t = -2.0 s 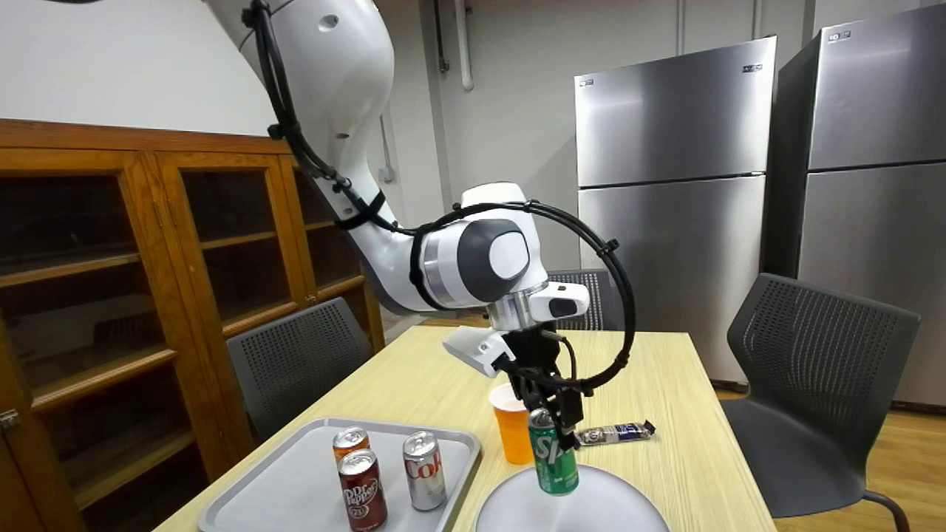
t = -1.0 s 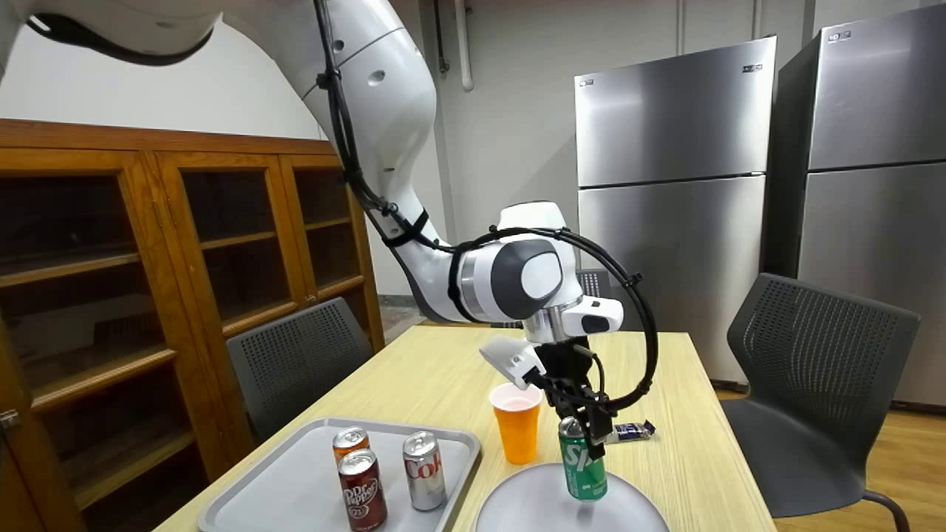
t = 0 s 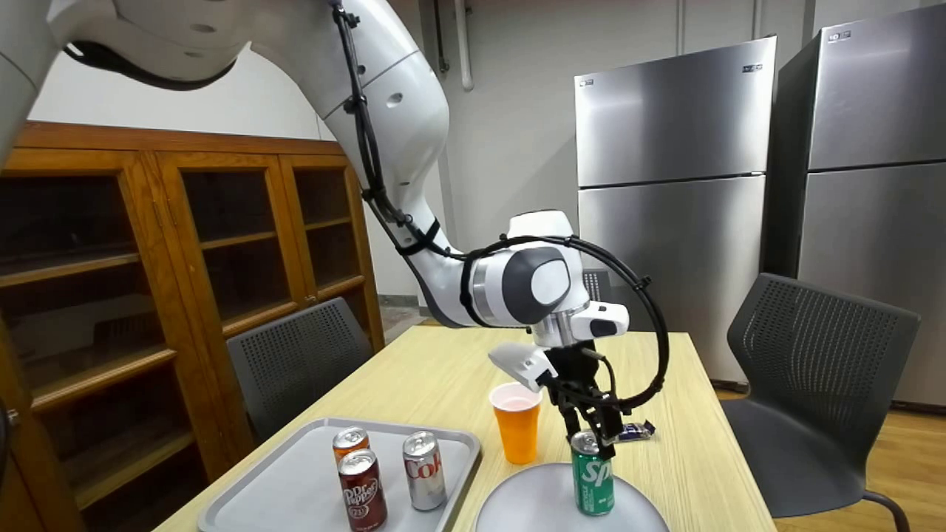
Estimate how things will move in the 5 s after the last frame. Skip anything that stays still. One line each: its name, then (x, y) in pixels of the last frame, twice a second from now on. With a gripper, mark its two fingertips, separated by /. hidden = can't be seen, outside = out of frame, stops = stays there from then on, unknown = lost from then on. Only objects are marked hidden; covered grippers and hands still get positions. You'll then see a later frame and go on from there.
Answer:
gripper: (609, 457)/(576, 436) (615, 442)/(576, 419) (598, 414)/(560, 394) (553, 402)/(518, 385) (509, 405)/(477, 389) (469, 422)/(439, 404) (445, 432)/(416, 414) (439, 442)/(410, 424) (437, 456)/(409, 437) (432, 463)/(405, 444) (433, 465)/(410, 446)

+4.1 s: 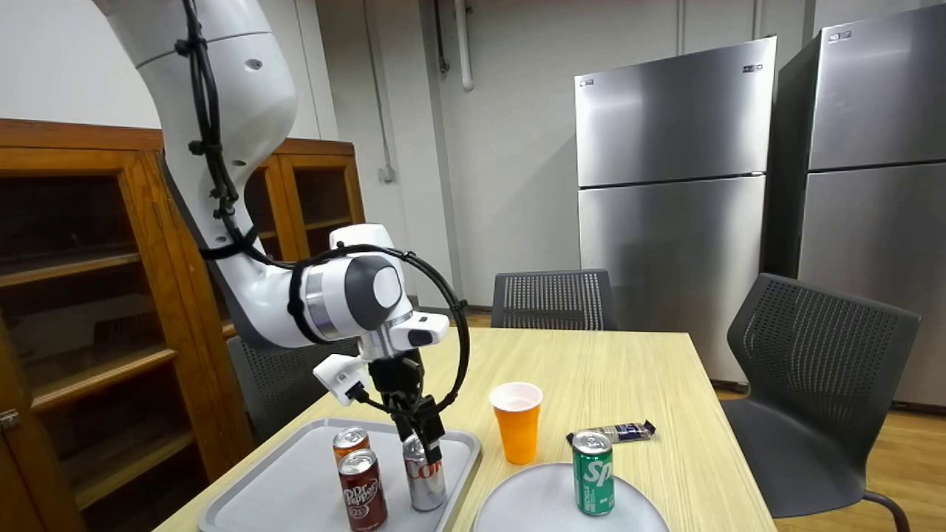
silver Diet Coke can: (424, 471) (424, 471) (424, 471) (431, 467) (450, 457) (473, 457) (497, 459) (523, 466) (548, 479) (571, 495) (589, 504)
gripper: (435, 458)/(407, 439) (432, 464)/(405, 445) (433, 465)/(413, 449) (440, 462)/(423, 448) (458, 449)/(441, 435) (487, 443)/(468, 429) (511, 449)/(489, 434) (536, 460)/(513, 443) (561, 474)/(536, 455) (588, 494)/(560, 472) (609, 507)/(578, 484)

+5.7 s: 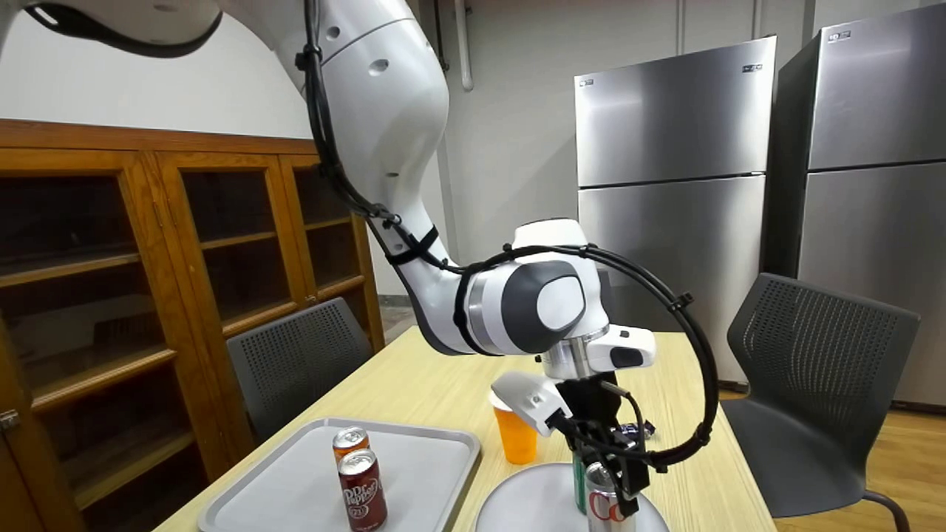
gripper: (631, 513)/(598, 489) (637, 510)/(605, 487) (642, 508)/(603, 483) (652, 501)/(602, 470) (651, 491)/(601, 461) (635, 460)/(588, 435) (617, 435)/(571, 416) (570, 412)/(528, 399) (556, 407)/(515, 394) (548, 396)/(503, 386) (514, 390)/(466, 384)

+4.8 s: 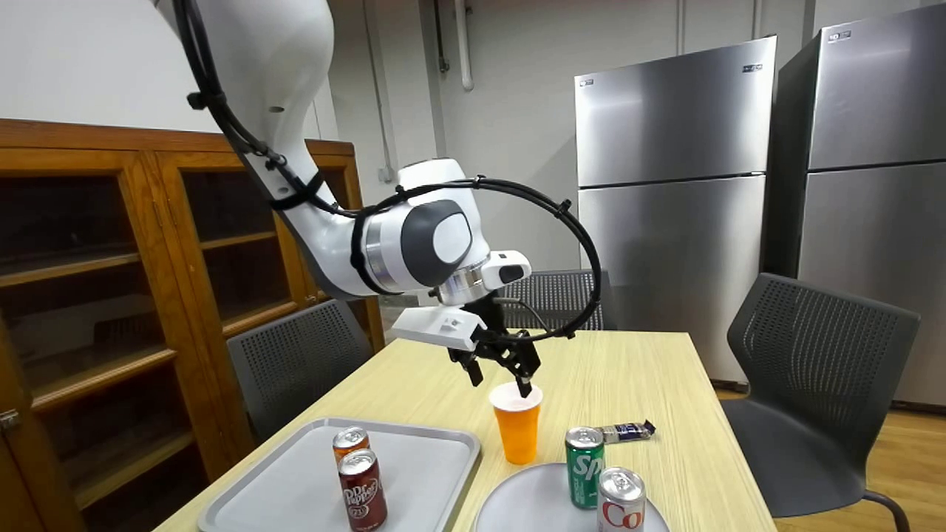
gripper: (526, 392)/(480, 384) (497, 387)/(449, 383) (464, 386)/(415, 386) (436, 392)/(387, 394) (402, 398)/(351, 403) (375, 411)/(322, 418) (369, 422)/(315, 429) (367, 433)/(312, 441) (367, 441)/(312, 450) (372, 442)/(318, 451) (366, 447)/(331, 453)

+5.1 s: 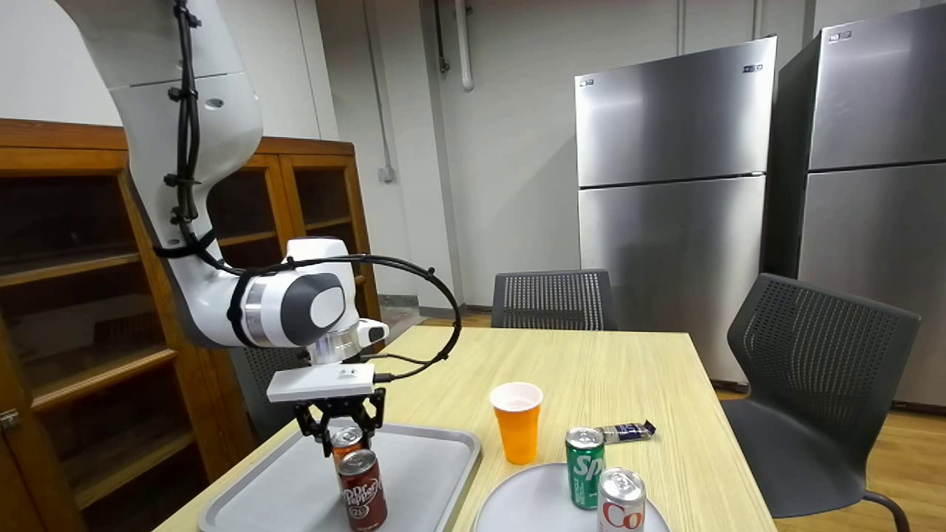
orange Fanta can: (352, 463) (358, 449) (376, 432) (406, 428) (437, 430) (466, 437) (490, 454) (503, 464) (512, 470) (520, 476) (522, 477)
gripper: (366, 447)/(331, 452) (370, 434)/(336, 440) (387, 418)/(354, 422) (417, 414)/(384, 418) (449, 417)/(415, 419) (476, 424)/(441, 425) (503, 441)/(468, 440) (514, 459)/(479, 455) (527, 464)/(493, 458) (537, 461)/(495, 451) (543, 441)/(493, 431)

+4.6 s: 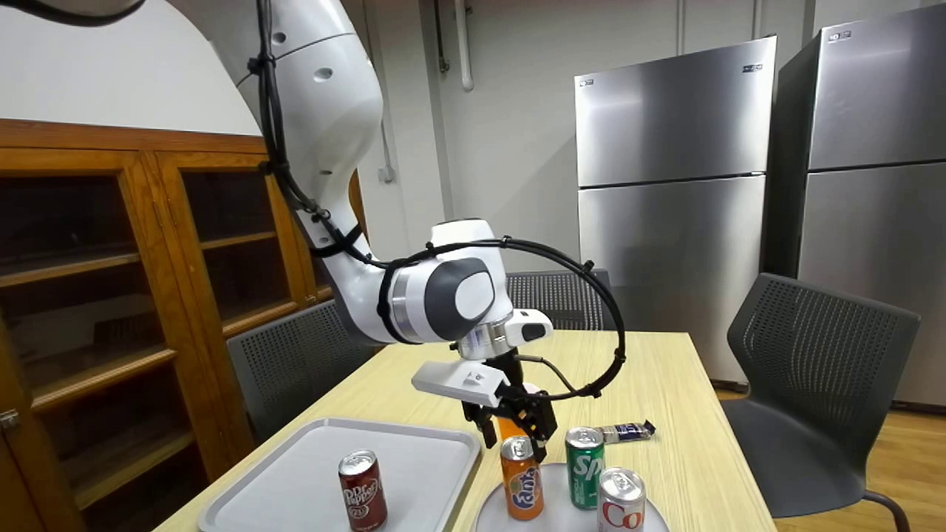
gripper: (540, 457)/(493, 447) (541, 434)/(492, 425) (505, 402)/(459, 396) (441, 394)/(398, 390) (415, 400)/(371, 396) (410, 409)/(365, 403) (394, 431)/(346, 425) (384, 449)/(333, 445) (380, 466)/(329, 462) (371, 478)/(336, 475) (373, 472)/(339, 469)

